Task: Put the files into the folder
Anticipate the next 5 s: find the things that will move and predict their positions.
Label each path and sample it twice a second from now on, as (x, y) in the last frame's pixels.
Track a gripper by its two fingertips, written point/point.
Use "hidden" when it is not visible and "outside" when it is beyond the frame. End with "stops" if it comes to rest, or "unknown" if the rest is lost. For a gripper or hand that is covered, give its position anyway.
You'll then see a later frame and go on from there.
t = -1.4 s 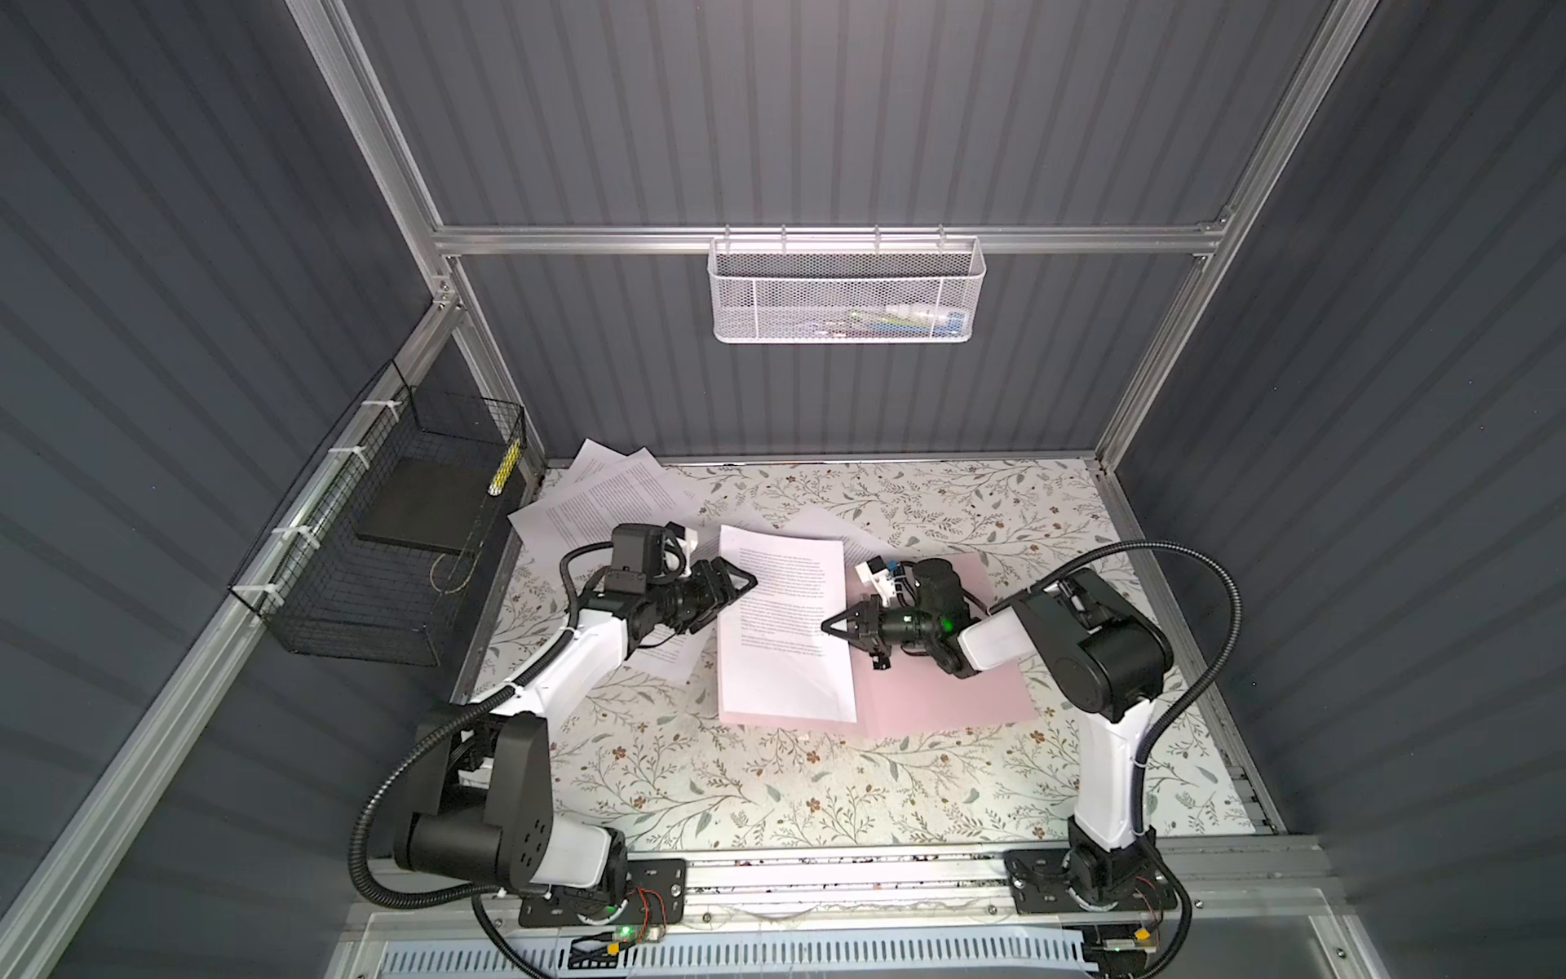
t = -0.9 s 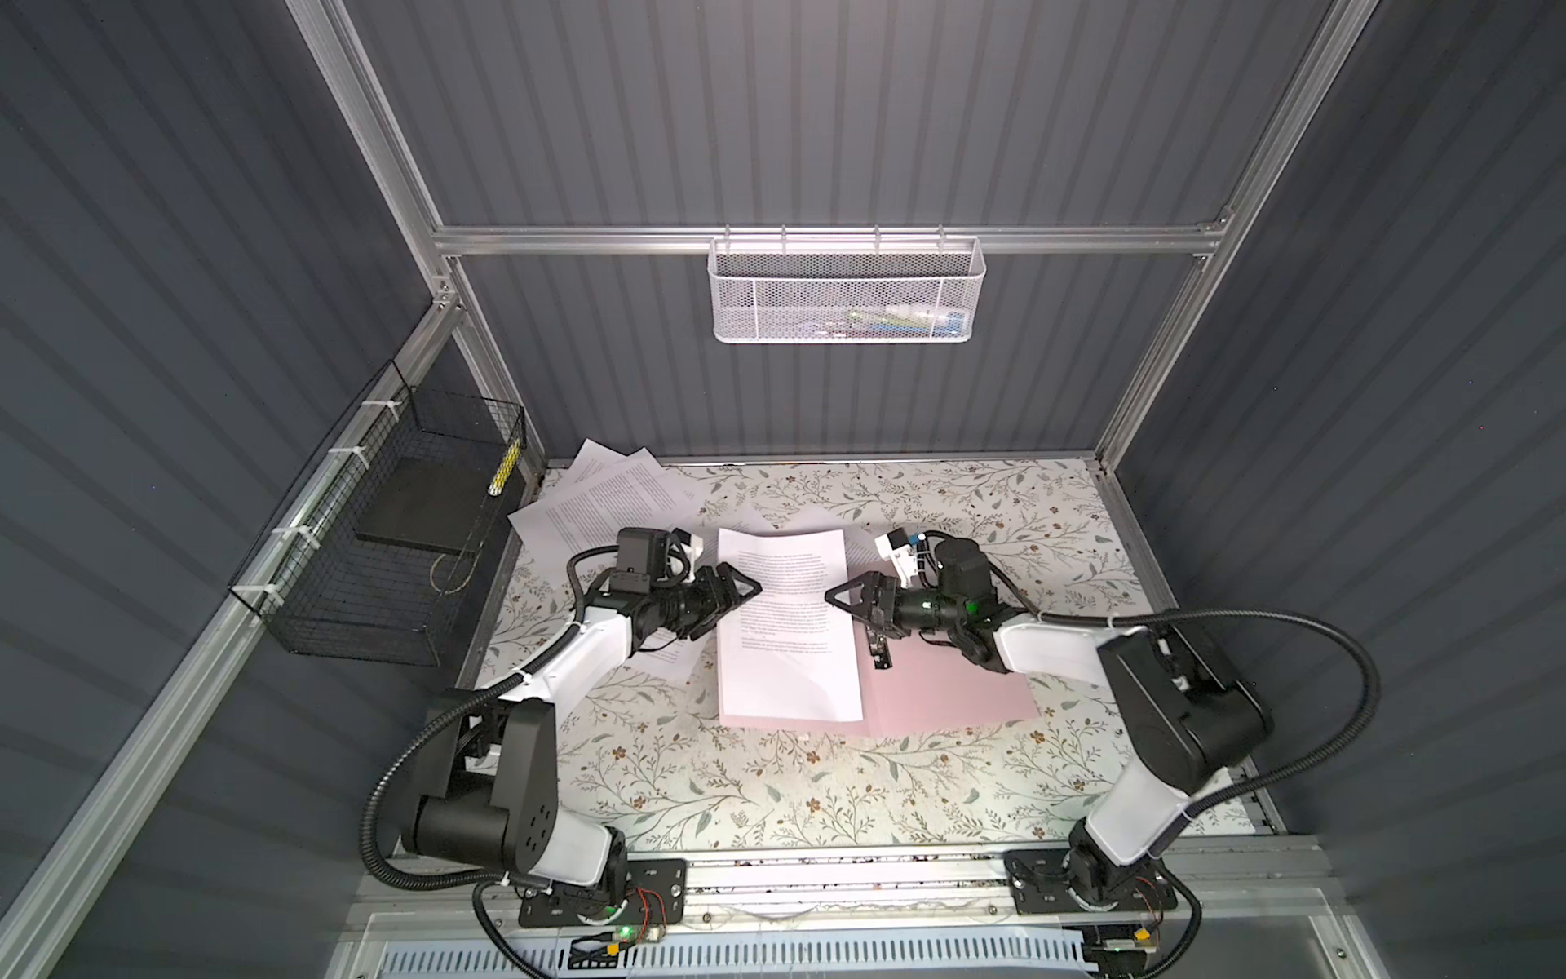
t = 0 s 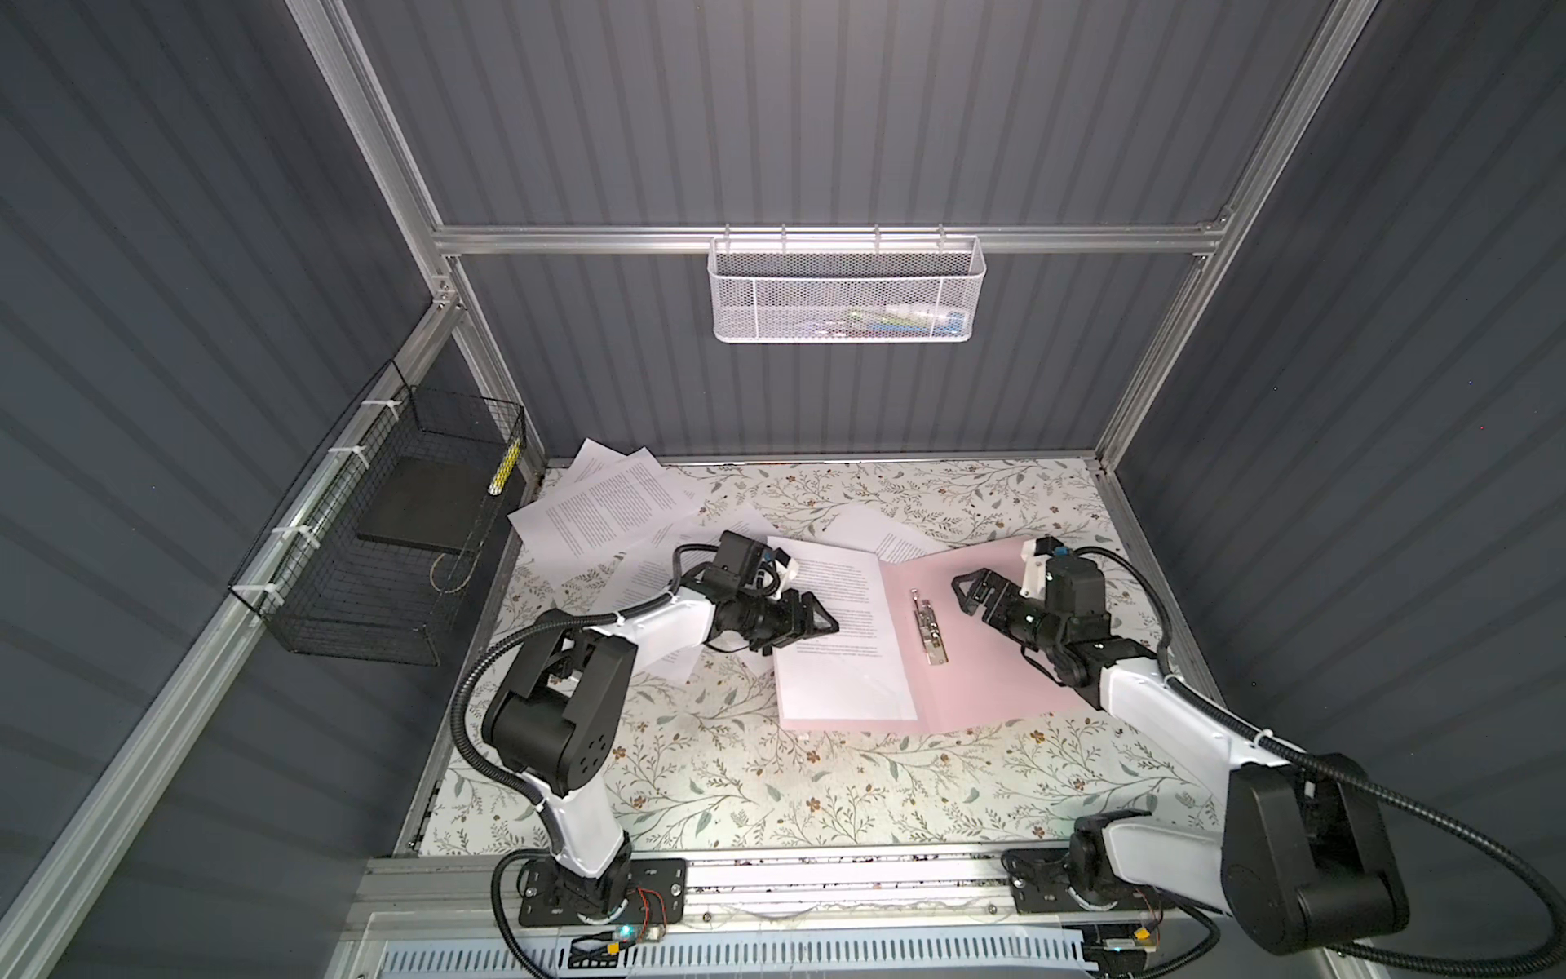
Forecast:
printed paper sheet: (688, 597) (701, 600) (714, 603) (721, 610) (720, 623) (719, 634) (706, 646) (692, 665) stops
robot's left gripper: (811, 641)/(839, 629) (786, 637)/(842, 635) (742, 611)/(794, 594) (737, 637)/(787, 618) (648, 682)/(694, 645) (713, 660)/(754, 623) (697, 684)/(739, 646) (650, 739)/(697, 695) (645, 747)/(694, 704) (649, 743)/(697, 700) (653, 734)/(700, 692)
robot's right gripper: (955, 582)/(996, 606) (976, 579)/(1012, 606) (926, 573)/(964, 587) (860, 564)/(900, 570) (802, 584)/(844, 584) (763, 558)/(804, 558) (728, 548)/(766, 545) (701, 597)/(743, 592) (700, 597)/(743, 594) (698, 623)/(736, 622) (691, 650)/(725, 660)

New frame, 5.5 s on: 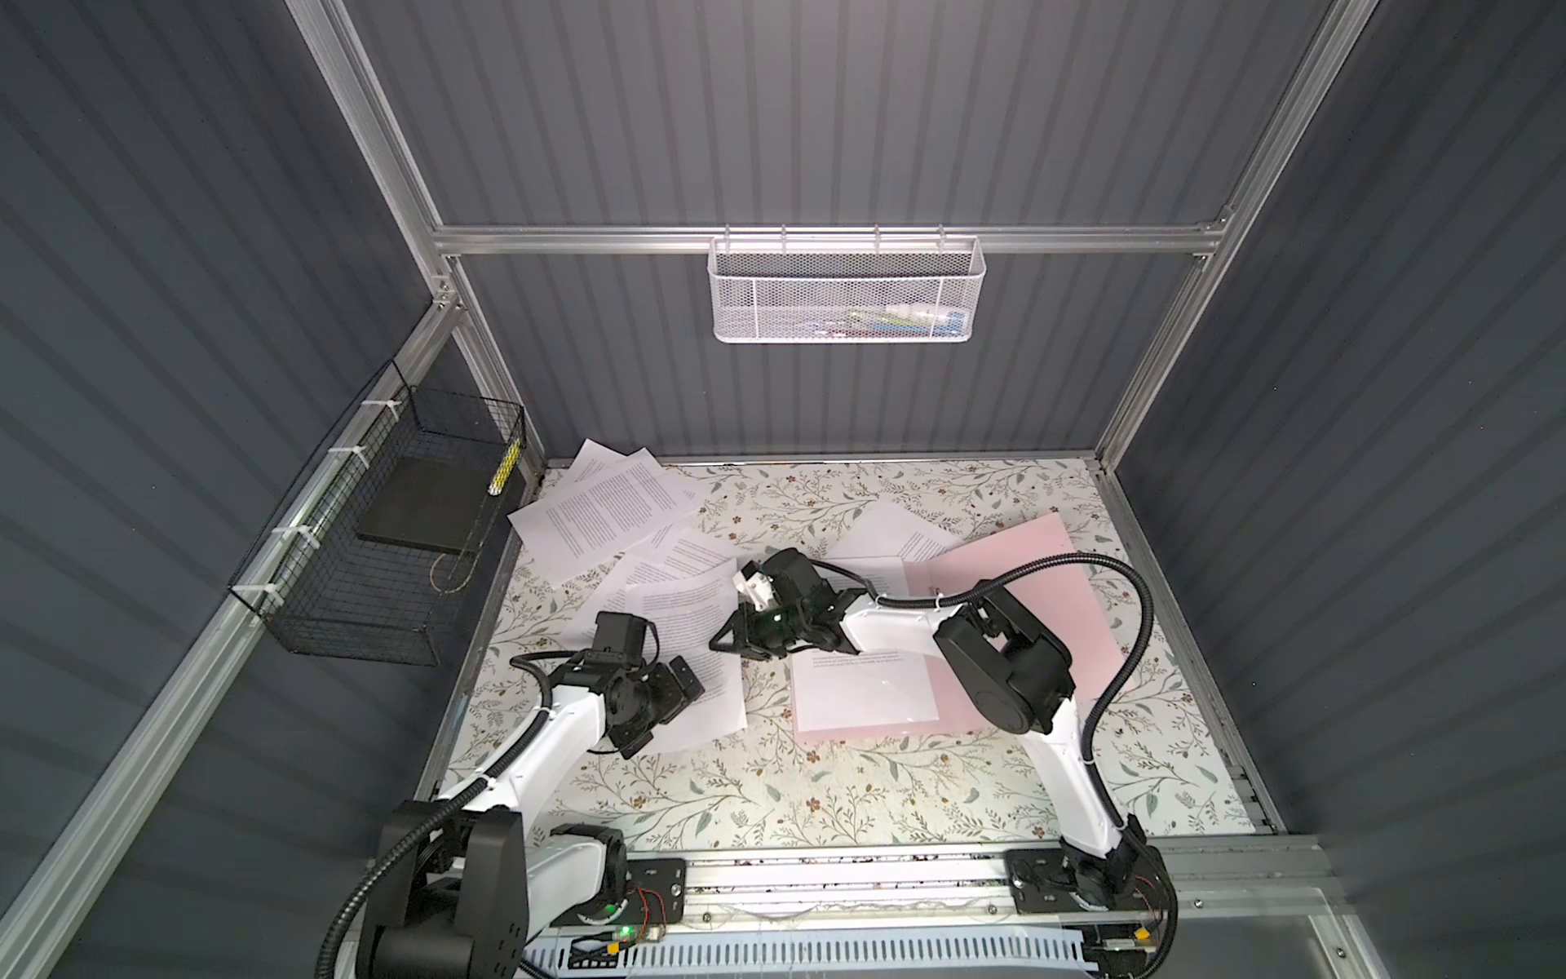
printed paper sheet: (678, 658) (736, 635) (901, 587) (1008, 621) (1035, 614) (1029, 609) (1015, 606) (1013, 626) stops
robot's left gripper: (654, 733)/(701, 690) (681, 641)/(726, 609) (745, 652)/(792, 631) (849, 654)/(897, 647) (846, 666)/(893, 662) stops
robot's right gripper: (708, 647)/(716, 650) (745, 608)/(746, 608) (929, 578)/(930, 578) (1030, 602)/(1031, 602) (1061, 599)/(1062, 599) (1047, 593)/(1048, 593) (1028, 593)/(1029, 593) (1038, 610)/(1039, 610) (1044, 600)/(1045, 600) stops

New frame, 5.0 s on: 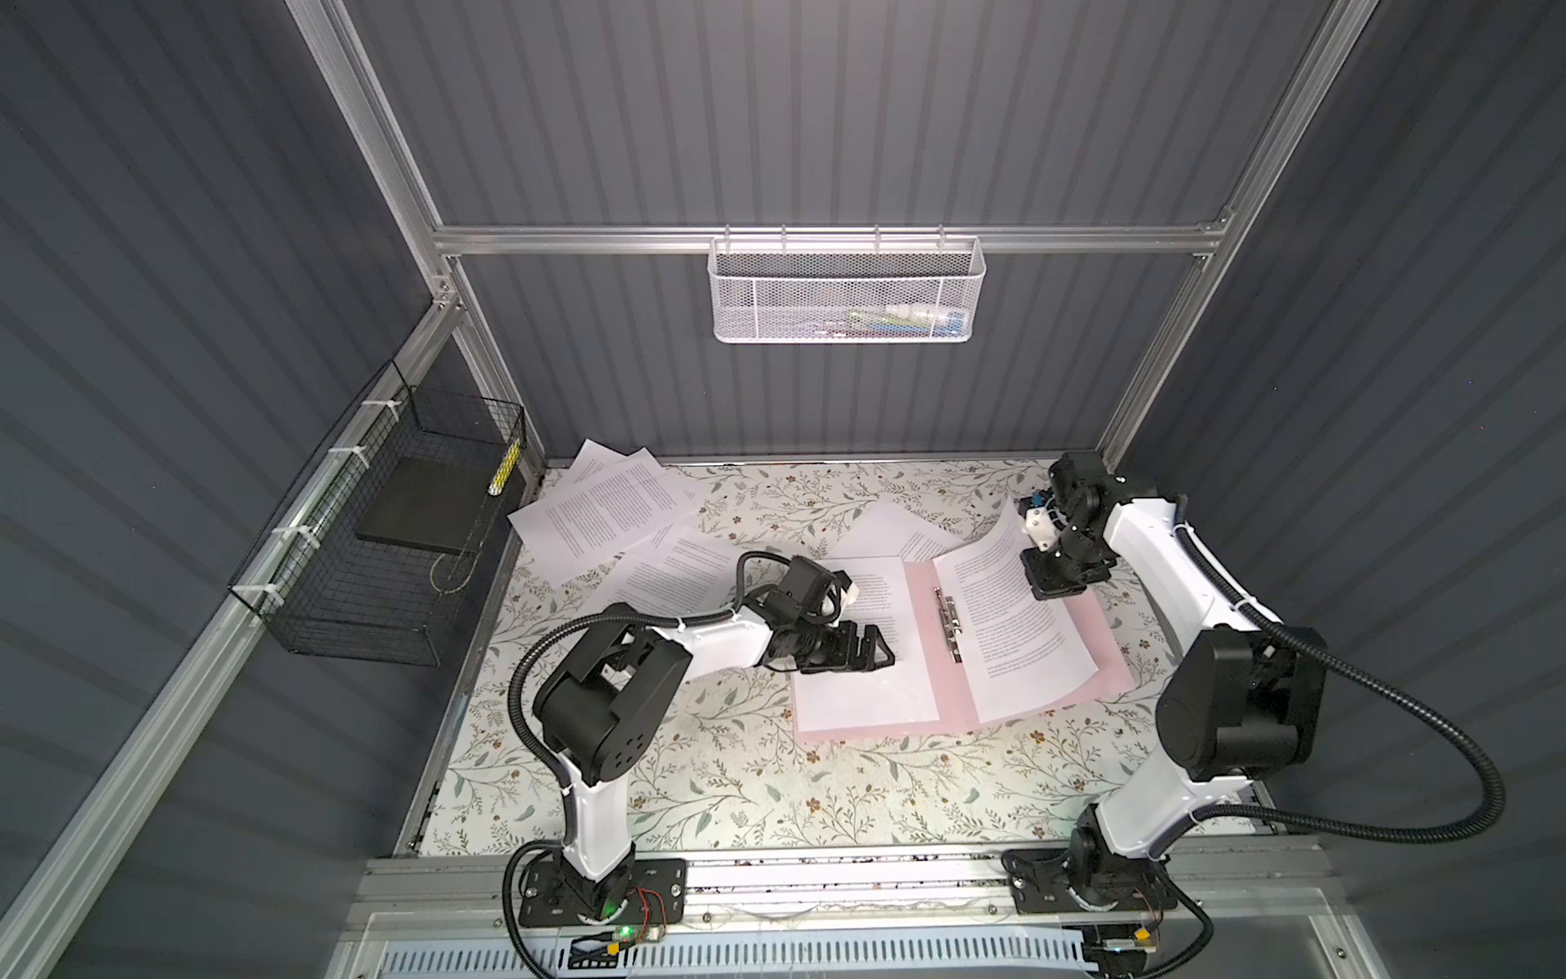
robot's left gripper: (848, 665)/(894, 663) (848, 665)/(894, 663) (848, 665)/(894, 663) (854, 658)/(901, 654) (717, 591)/(774, 578) (630, 628)/(680, 597) (630, 646)/(679, 613) (654, 674)/(700, 640) (655, 703)/(701, 665) (655, 665)/(700, 627) (667, 682)/(712, 644)
robot's right gripper: (1038, 595)/(1039, 595) (1027, 595)/(1054, 591) (1026, 592)/(1090, 582) (1043, 511)/(1115, 523) (970, 520)/(1007, 548) (793, 566)/(833, 580) (734, 579)/(775, 588) (728, 583)/(770, 588) (717, 582)/(761, 581) (718, 572)/(761, 575) (713, 562)/(753, 569)

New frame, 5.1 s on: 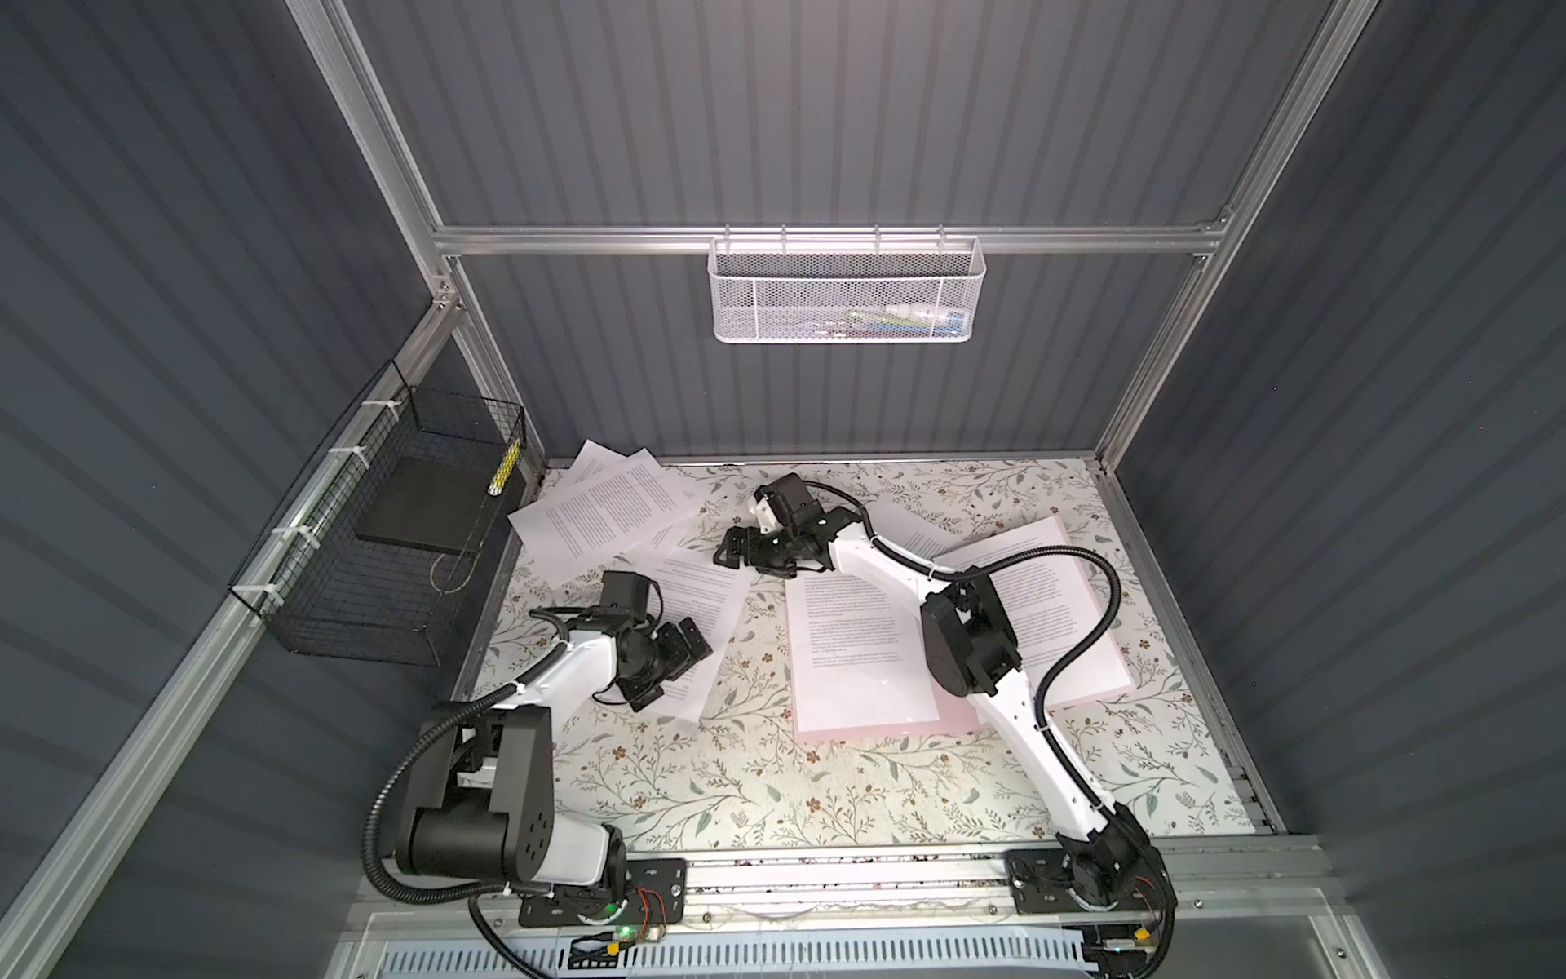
robot's left gripper: (664, 689)/(710, 651) (655, 697)/(701, 659) (655, 698)/(702, 659) (655, 698)/(702, 661) (657, 700)/(703, 662) (657, 700)/(703, 662) (683, 650)/(719, 608) (732, 648)/(761, 602) (690, 653)/(730, 612) (676, 682)/(717, 641) (658, 702)/(700, 660)
robot's right gripper: (712, 561)/(752, 568) (714, 554)/(754, 563) (705, 564)/(743, 574) (693, 599)/(725, 608) (693, 593)/(705, 596) (694, 597)/(695, 597) (728, 576)/(729, 577) (808, 566)/(809, 567) (742, 545)/(776, 548) (743, 566)/(782, 565) (725, 559)/(764, 559)

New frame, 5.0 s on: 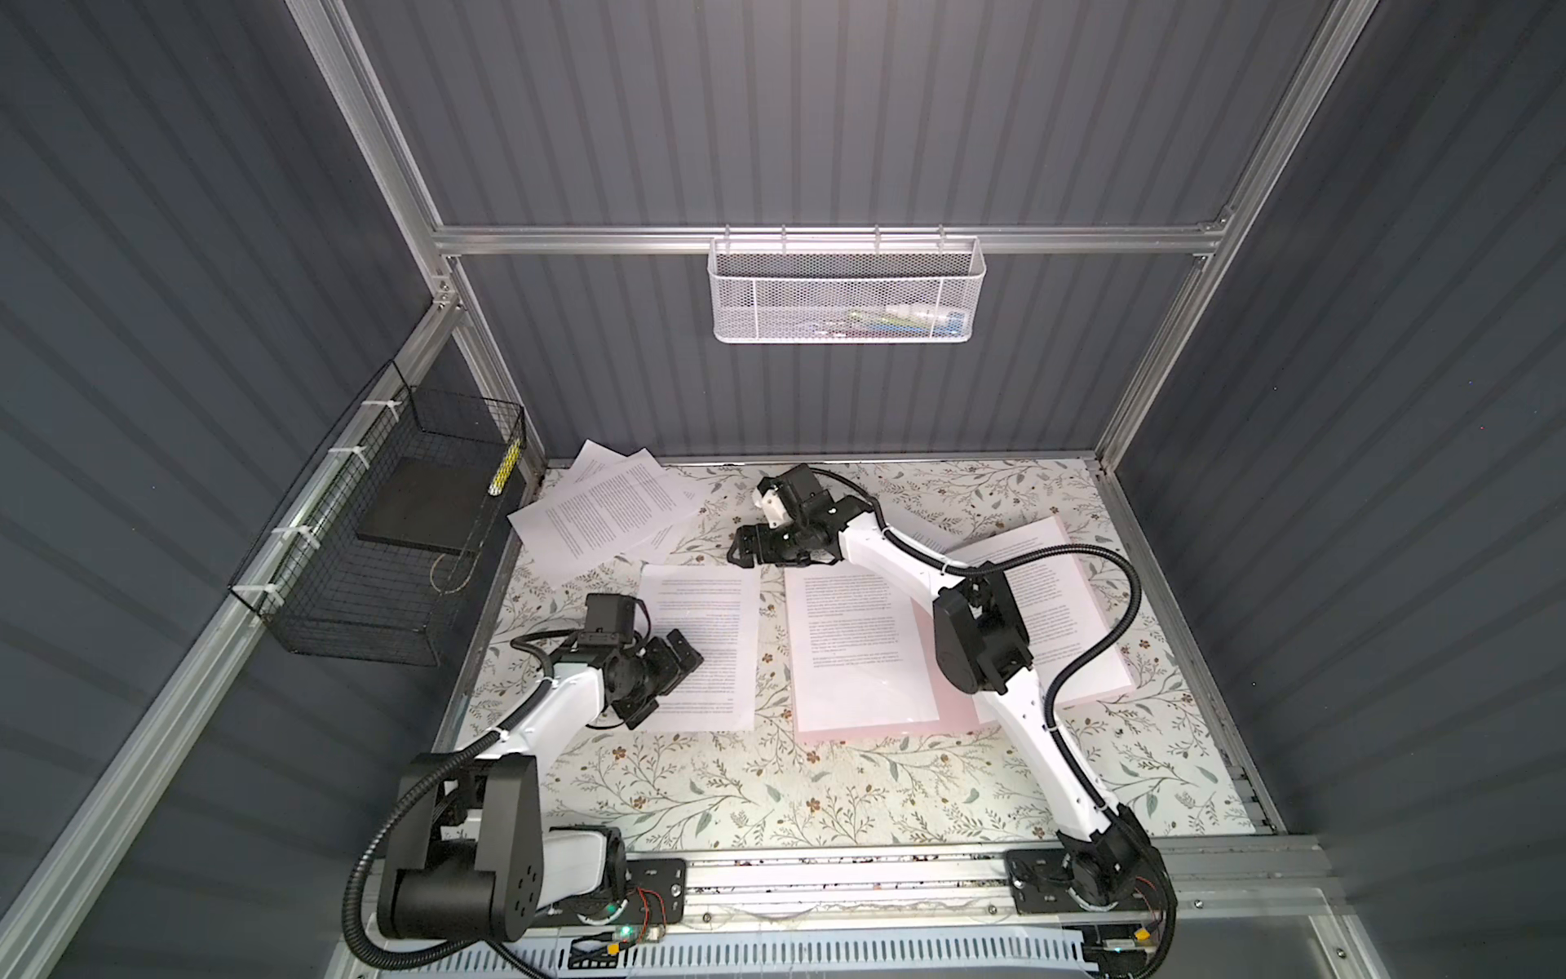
printed paper sheet: (695, 646) (683, 664) (678, 669) (678, 671) (676, 670) (705, 645) (786, 593) (836, 577) (850, 581) stops
robot's left gripper: (658, 702)/(700, 660) (651, 732)/(696, 687) (653, 732)/(697, 687) (653, 732)/(697, 687) (653, 732)/(697, 687) (673, 682)/(712, 638) (736, 676)/(761, 629) (799, 671)/(813, 621) (817, 644)/(819, 613) (833, 620)/(832, 605) (838, 611)/(838, 610)
robot's right gripper: (725, 559)/(764, 559) (701, 583)/(738, 586) (696, 625)/(728, 628) (698, 639)/(721, 649) (693, 635)/(707, 641) (732, 628)/(733, 628) (818, 554)/(819, 555) (867, 560)/(868, 561) (872, 577)/(873, 578) (873, 586)/(873, 587) (868, 583)/(875, 594)

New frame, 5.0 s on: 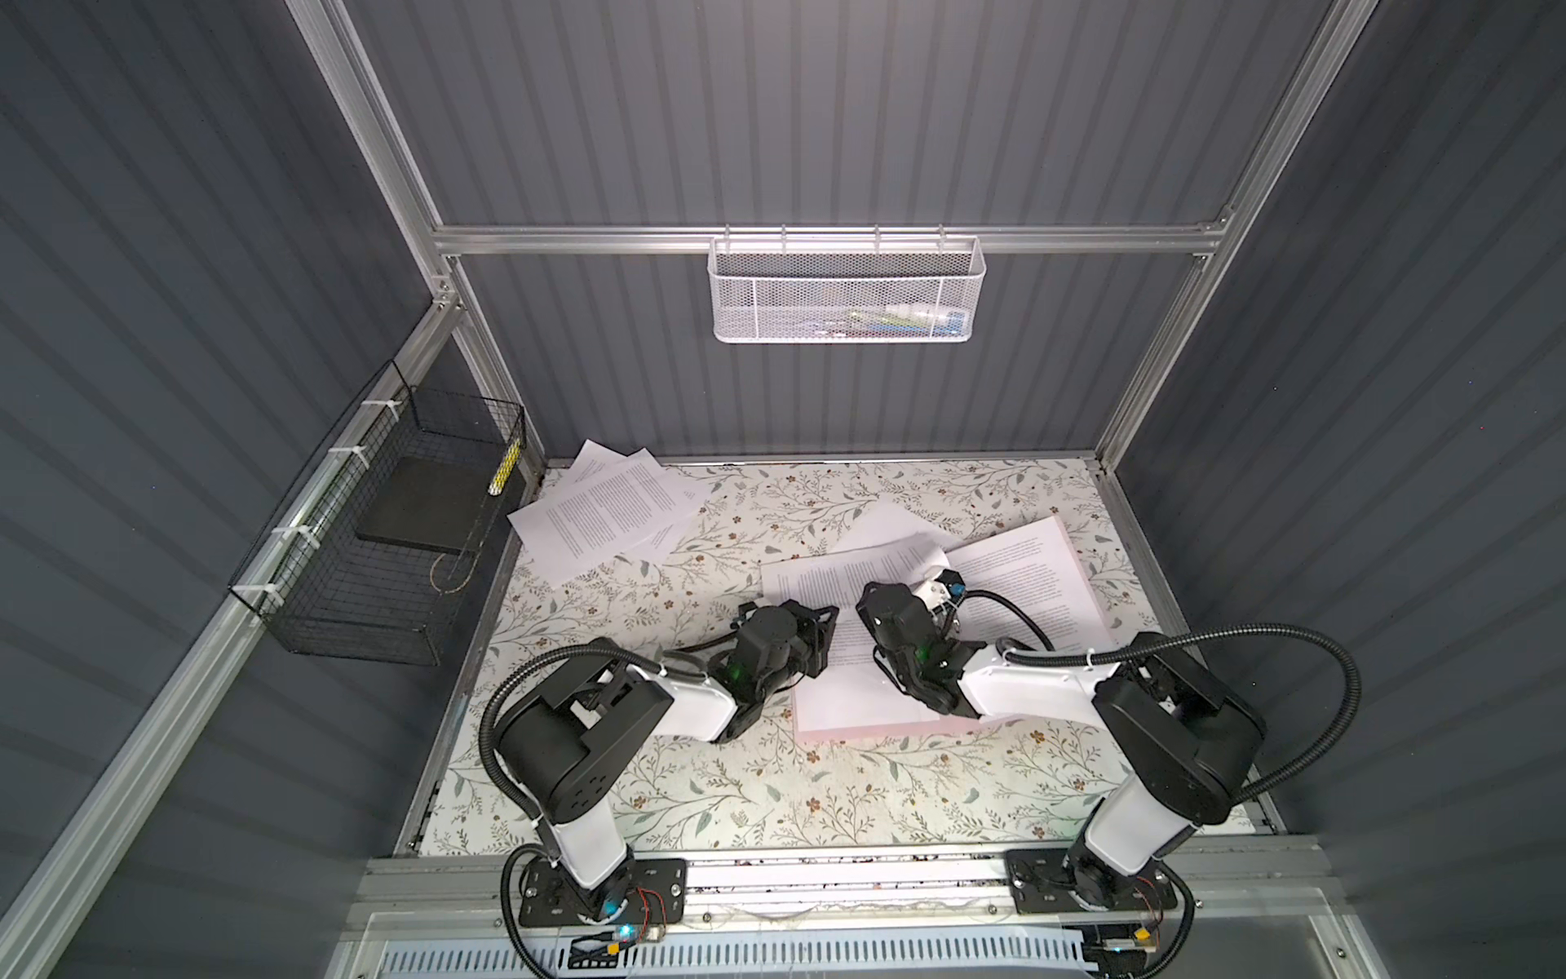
printed paper sheet: (856, 583) (881, 563) (949, 605) (944, 590) (978, 613) (970, 642) (916, 653) stops
robot's left gripper: (838, 611)/(838, 610) (838, 546)/(838, 546) (938, 561)/(939, 561) (913, 538)/(913, 538) (1005, 572)/(1006, 571) (886, 645)/(886, 645) (856, 639)/(857, 639) stops
robot's right gripper: (868, 583)/(875, 594) (899, 546)/(942, 560) (997, 548)/(1047, 567) (1032, 551)/(1078, 568) (1053, 525)/(1099, 553) (1017, 538)/(1061, 561) (969, 588)/(1009, 609) (947, 606)/(976, 618) (940, 603)/(969, 611) (933, 614)/(953, 621) (931, 610)/(946, 614)

